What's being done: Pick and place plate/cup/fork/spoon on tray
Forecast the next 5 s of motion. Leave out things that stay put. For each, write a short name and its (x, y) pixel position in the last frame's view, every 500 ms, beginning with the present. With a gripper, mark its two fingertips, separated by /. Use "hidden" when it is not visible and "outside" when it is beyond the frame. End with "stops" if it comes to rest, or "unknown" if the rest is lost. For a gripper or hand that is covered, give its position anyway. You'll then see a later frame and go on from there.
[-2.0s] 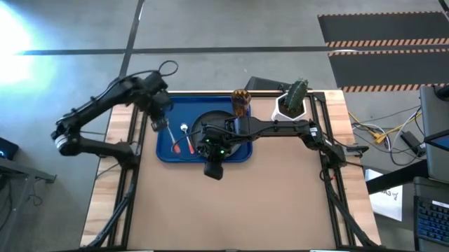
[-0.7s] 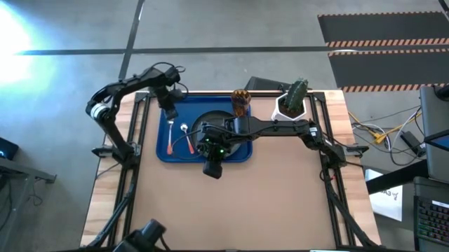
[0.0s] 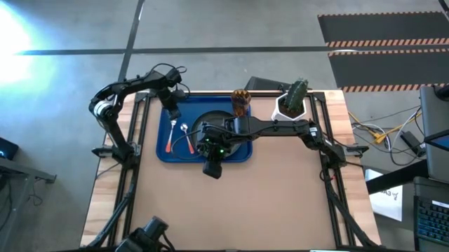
robot's left gripper: (176, 113)/(176, 113) (179, 112)/(179, 112) (178, 113)/(178, 113) (179, 114)/(179, 114) (176, 120)/(176, 120) (177, 113)/(177, 113) (176, 112)/(176, 112) (175, 112)/(176, 113) (173, 112)/(177, 115) (177, 127)/(180, 130) (182, 127)/(186, 129)

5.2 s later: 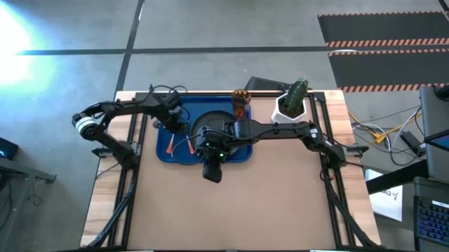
fork with orange handle: (173, 137) (175, 137) (177, 136) (177, 136) (181, 134) stops
spoon with orange handle: (188, 139) (191, 138) (194, 138) (195, 138) (199, 138) (198, 137) (198, 137) (184, 134) (187, 135) stops
blue tray: (205, 128) (207, 128) (209, 127) (209, 127) (212, 127) stops
dark round plate: (216, 134) (219, 133) (222, 132) (223, 132) (226, 132) stops
amber cup: (241, 104) (243, 103) (245, 102) (245, 102) (248, 102) stops
robot's left gripper: (180, 133)/(184, 134) (189, 129)/(194, 130) (192, 132)/(196, 132) (193, 129)/(197, 129) (197, 130)/(201, 130) (198, 130)/(200, 130) (202, 128)/(202, 128) (188, 125)/(188, 125) (189, 127)/(189, 127) (195, 127)/(195, 127) (194, 130)/(194, 130)
robot's right gripper: (203, 172)/(204, 167) (204, 173)/(205, 168) (206, 174)/(207, 168) (208, 178)/(208, 172) (210, 178)/(209, 172) (211, 180)/(210, 174) stops

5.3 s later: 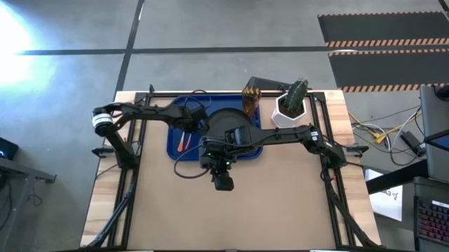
robot's left gripper: (195, 128)/(195, 128) (194, 127)/(196, 128) (193, 125)/(197, 127) (182, 114)/(186, 116) (161, 106)/(163, 108) (154, 108)/(155, 111) (178, 118)/(181, 120) (190, 116)/(194, 119) (196, 119)/(199, 122) (202, 118)/(205, 121) (200, 115)/(203, 118)
robot's right gripper: (212, 181)/(211, 175) (212, 181)/(211, 175) (212, 181)/(211, 175) (210, 174)/(210, 168) (195, 162)/(195, 161) (191, 147)/(191, 147) (191, 130)/(191, 130) (193, 141)/(193, 141) stops

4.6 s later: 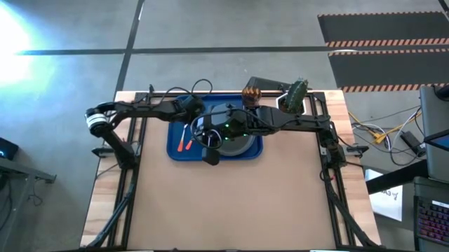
robot's left gripper: (202, 118)/(205, 121) (200, 114)/(203, 117) (201, 114)/(204, 117) (199, 114)/(202, 117) (195, 114)/(198, 117) (196, 119)/(199, 122) (197, 121)/(198, 122) (198, 124)/(198, 124) (197, 121)/(197, 121) (188, 130)/(188, 130) (195, 132)/(195, 133)

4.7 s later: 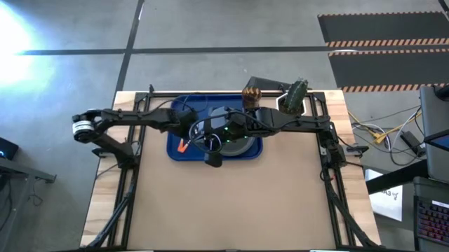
robot's left gripper: (189, 132)/(190, 132) (199, 133)/(199, 134) (205, 132)/(205, 133) (203, 122)/(204, 123) (202, 125)/(203, 125) (200, 121)/(200, 122) (201, 118)/(201, 118) (191, 114)/(192, 114) (166, 114)/(167, 114) (162, 117)/(162, 118) (163, 117)/(163, 118)
robot's right gripper: (196, 141)/(196, 141) (195, 141)/(195, 141) (195, 140)/(195, 140) (194, 140)/(194, 140) (194, 140)/(194, 140) (194, 140)/(194, 140) (195, 140)/(195, 140) (215, 154)/(215, 154) (217, 154)/(217, 154) (217, 149)/(217, 149) (220, 148)/(220, 148)

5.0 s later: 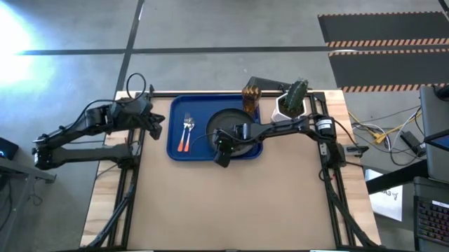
fork with orange handle: (183, 133) (183, 133) (183, 133) (183, 133) (183, 133) (183, 133) (183, 133) (183, 133) (183, 133) (185, 136) (188, 146)
spoon with orange handle: (189, 134) (189, 134) (189, 134) (189, 134) (189, 134) (189, 134) (189, 134) (189, 134) (189, 134) (190, 138) (193, 147)
blue tray: (215, 127) (215, 127) (215, 127) (215, 127) (215, 127) (215, 127) (215, 127) (215, 127) (215, 127) (218, 134) (222, 143)
dark round plate: (232, 132) (228, 133) (224, 134) (224, 134) (224, 134) (224, 134) (224, 134) (224, 134) (224, 134) (225, 137) (229, 146)
amber cup: (250, 102) (250, 102) (250, 102) (250, 102) (250, 102) (250, 102) (250, 102) (250, 102) (250, 102) (251, 104) (255, 110)
robot's left gripper: (163, 117)/(163, 118) (163, 118)/(163, 118) (163, 118)/(163, 118) (165, 113)/(166, 113) (189, 100)/(189, 101) (203, 86)/(204, 86) (205, 95)/(205, 95) (206, 92)/(207, 92) (204, 88)/(205, 88) (204, 96)/(204, 97) (210, 110)/(210, 110)
robot's right gripper: (220, 148)/(220, 148) (216, 147)/(216, 147) (211, 151)/(211, 151) (202, 145)/(202, 145) (193, 153)/(193, 153) (198, 174)/(198, 174) stops

